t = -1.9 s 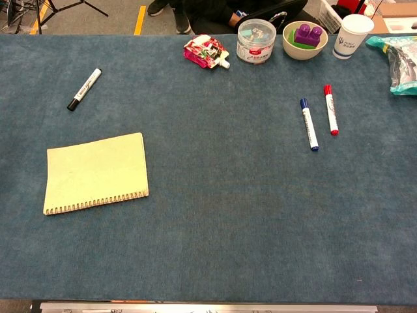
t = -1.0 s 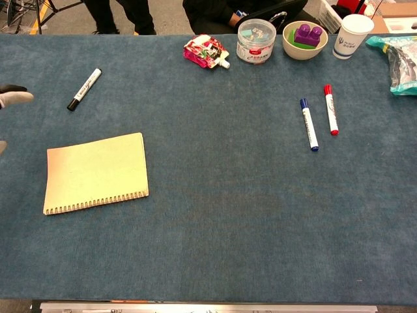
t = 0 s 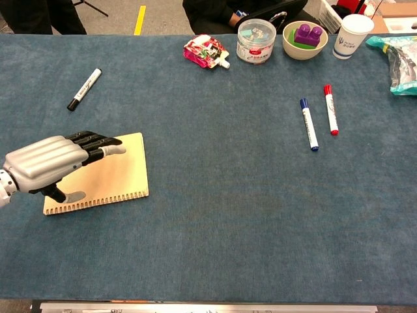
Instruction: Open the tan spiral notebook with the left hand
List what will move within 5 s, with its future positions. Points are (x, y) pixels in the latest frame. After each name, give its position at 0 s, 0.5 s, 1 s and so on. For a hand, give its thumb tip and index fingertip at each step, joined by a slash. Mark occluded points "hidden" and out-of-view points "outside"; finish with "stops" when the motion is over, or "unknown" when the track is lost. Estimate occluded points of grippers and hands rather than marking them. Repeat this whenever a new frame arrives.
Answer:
tan spiral notebook: (95, 173) (95, 173) (95, 173) (92, 170) (84, 161) (79, 156) (78, 156) (78, 156) (78, 156) (91, 162) (111, 163)
left robot hand: (84, 194)/(125, 150) (113, 205)/(152, 161) (126, 204)/(160, 159) (128, 195)/(159, 151) (128, 176)/(156, 133) (120, 158)/(142, 111) (77, 134)/(82, 109) (50, 144)/(48, 128) (39, 163)/(35, 151) (49, 177)/(46, 168) (76, 168)/(76, 156)

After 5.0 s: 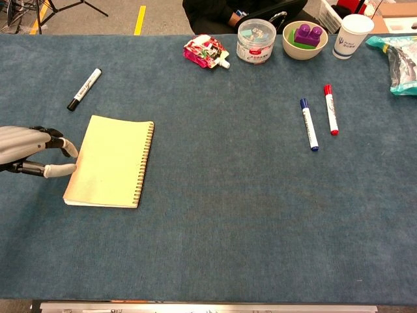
tan spiral notebook: (111, 163) (111, 163) (111, 163) (111, 163) (106, 165) stops
left robot hand: (76, 168)/(76, 156) (110, 151)/(118, 132) (148, 154)/(159, 130) (164, 160)/(174, 136) (149, 158)/(157, 135) (134, 159)/(143, 132) (84, 161)/(119, 125) (51, 175)/(99, 140) (53, 177)/(99, 145) (57, 177)/(101, 144) (68, 177)/(110, 143)

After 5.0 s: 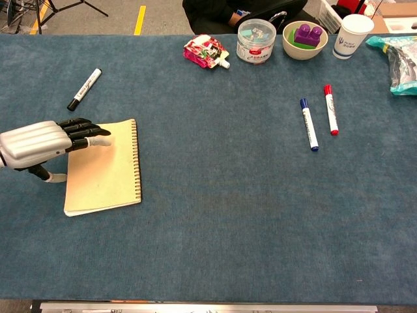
tan spiral notebook: (104, 167) (119, 161) (128, 158) (120, 156) (99, 155) (86, 156) (92, 158) (105, 162) (110, 165) stops
left robot hand: (68, 177)/(110, 143) (85, 170)/(121, 145) (97, 163)/(124, 151) (90, 154)/(111, 155) (71, 141)/(87, 144) (82, 138)/(90, 144) (118, 151)/(131, 154) (152, 165)/(183, 159) (167, 164)/(207, 149) (92, 136)/(132, 113) (29, 104)/(59, 68)

